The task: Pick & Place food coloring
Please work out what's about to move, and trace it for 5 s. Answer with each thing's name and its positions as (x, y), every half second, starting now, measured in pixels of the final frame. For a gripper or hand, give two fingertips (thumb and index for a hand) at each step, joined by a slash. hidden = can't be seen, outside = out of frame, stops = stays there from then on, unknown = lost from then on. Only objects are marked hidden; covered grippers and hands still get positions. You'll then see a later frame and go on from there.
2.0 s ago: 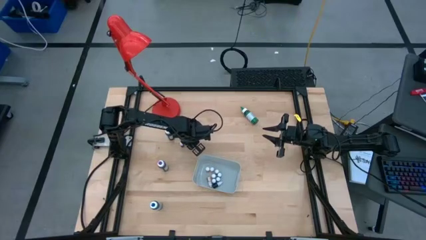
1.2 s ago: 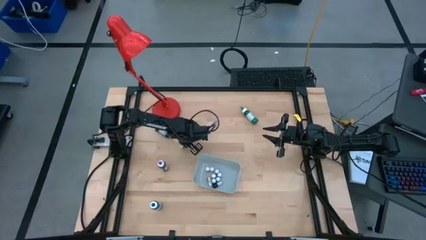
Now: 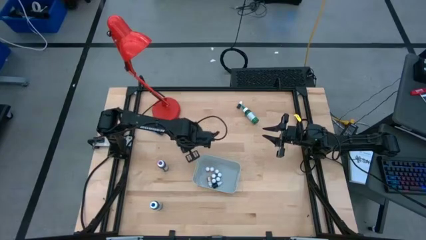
robot's left gripper: (184, 141)/(186, 145) (179, 138)/(185, 147) (179, 142)/(184, 149) (181, 143)/(186, 150) (182, 142)/(187, 149) (182, 142)/(187, 150) (183, 143)/(186, 148) (184, 143)/(185, 145) (187, 142)/(188, 143) (203, 153)/(204, 155) (205, 174)/(206, 175)

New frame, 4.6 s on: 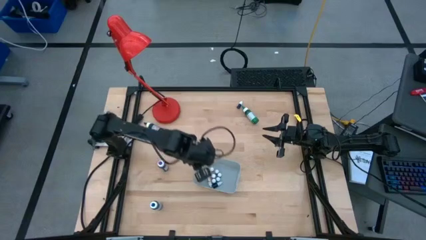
robot's left gripper: (205, 159)/(206, 161) (205, 174)/(206, 176) (205, 174)/(206, 176) (205, 173)/(207, 178) (206, 163)/(209, 168) (224, 105)/(227, 109) (228, 100)/(233, 106) (202, 114)/(206, 122) (181, 126)/(184, 134) stops
robot's right gripper: (262, 135)/(263, 130) (262, 135)/(263, 130) (262, 135)/(263, 130) (262, 135)/(263, 130) (262, 135)/(263, 130) (262, 135)/(263, 130) (262, 135)/(263, 130) (262, 135)/(263, 130) (267, 130)/(267, 126) (247, 101)/(249, 97) (243, 94)/(244, 90)

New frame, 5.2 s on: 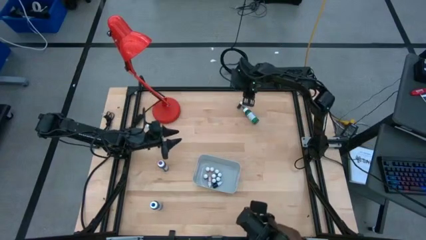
human hand: (272, 236)/(270, 223) (257, 235)/(254, 217) (259, 236)/(255, 216) (258, 236)/(254, 215) (258, 237)/(255, 217) (260, 237)/(257, 221) (260, 239)/(256, 233) outside outside outside outside
robot's left gripper: (180, 131)/(183, 139) (180, 132)/(183, 139) (180, 132)/(183, 139) (180, 132)/(183, 139) (180, 132)/(183, 139) (180, 132)/(183, 139) (181, 130)/(183, 138) (180, 128)/(182, 135) (202, 134)/(205, 144) (214, 135)/(216, 146) (216, 135)/(219, 145)
robot's right gripper: (245, 95)/(246, 91) (240, 103)/(238, 98) (243, 104)/(240, 97) (241, 105)/(239, 98) (242, 106)/(239, 100) (241, 104)/(240, 102) (237, 100)/(237, 99) (220, 133)/(220, 131) (220, 141)/(219, 140) stops

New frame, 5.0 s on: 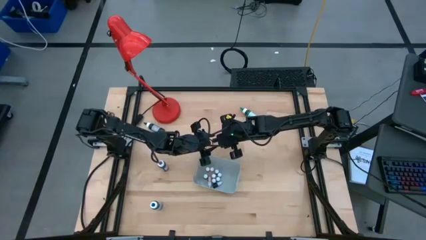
small dark vial with white cap: hidden hidden hidden (216, 137) (212, 131) (208, 126) stops
robot's left gripper: (216, 135)/(219, 145) (217, 133)/(220, 143) (218, 137)/(219, 140) (216, 135)/(217, 138) (205, 127)/(205, 130) (207, 123)/(207, 126) (209, 124)/(209, 127) stops
robot's right gripper: (219, 139)/(219, 137) (219, 139)/(219, 137) (219, 139)/(219, 137) (225, 137)/(224, 130) (219, 132)/(219, 126) (213, 122)/(214, 116) (211, 126)/(211, 119) (211, 126)/(211, 122) stops

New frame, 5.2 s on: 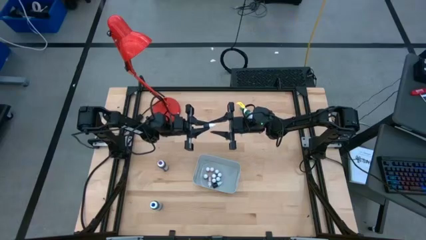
small dark vial with white cap: (210, 125) (210, 127) (216, 143) (218, 167) hidden hidden hidden hidden (227, 179) stops
robot's left gripper: (209, 124)/(209, 127) (210, 125)/(210, 128) (209, 120)/(209, 131) (210, 120)/(210, 134) (210, 118)/(210, 131) (210, 117)/(210, 130) (210, 117)/(210, 130) (210, 117)/(211, 130) (210, 118)/(211, 131) (192, 112)/(191, 125) (184, 107)/(186, 118)
robot's right gripper: (210, 129)/(210, 121) (210, 126)/(210, 124) (217, 142)/(217, 139) (225, 165)/(224, 163) (230, 177)/(229, 175) (226, 177)/(225, 175) (226, 177)/(225, 176) (227, 179)/(225, 174) (227, 175)/(224, 168) (249, 125)/(252, 119) (253, 115)/(257, 109)

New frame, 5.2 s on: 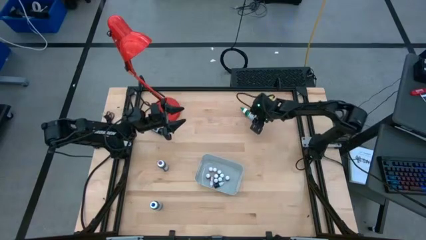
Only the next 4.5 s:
green food coloring bottle: (251, 115) (248, 115) (226, 122) (219, 127) (218, 128) (218, 128) (217, 128) (210, 142) (202, 157) (206, 161)
robot's left gripper: (185, 108)/(186, 119) (185, 109)/(187, 119) (190, 116)/(191, 127) (210, 120)/(211, 134) (215, 118)/(216, 132) (215, 121)/(216, 129) (214, 124)/(214, 129) (204, 136)/(204, 142) (202, 151)/(202, 157) (210, 158)/(211, 164)
robot's right gripper: (252, 119)/(256, 113) (250, 119)/(251, 116) (226, 124)/(227, 120) (218, 130)/(219, 125) (217, 130)/(218, 125) (217, 130)/(218, 125) (218, 130)/(219, 124) (223, 129)/(227, 115) stops

